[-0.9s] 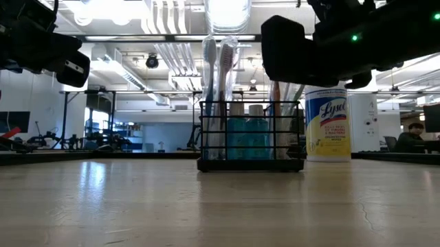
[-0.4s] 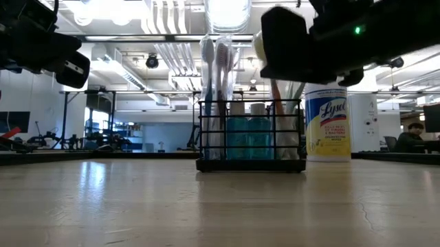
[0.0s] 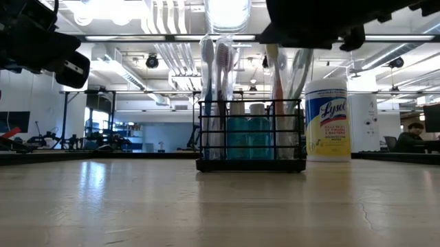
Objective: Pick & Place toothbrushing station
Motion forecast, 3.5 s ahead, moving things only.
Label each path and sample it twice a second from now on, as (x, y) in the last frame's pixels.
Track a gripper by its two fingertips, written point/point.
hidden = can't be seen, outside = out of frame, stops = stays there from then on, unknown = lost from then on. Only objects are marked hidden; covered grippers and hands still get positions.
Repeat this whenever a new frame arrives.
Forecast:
robot's left gripper: (75, 48)/(73, 47) (73, 23)/(72, 23) (95, 38)/(95, 38) (94, 26)/(94, 25) (96, 51)/(96, 51) stops
robot's right gripper: (261, 41)/(275, 45) outside outside outside (361, 8)/(361, 8) (370, 2)/(370, 2) stops

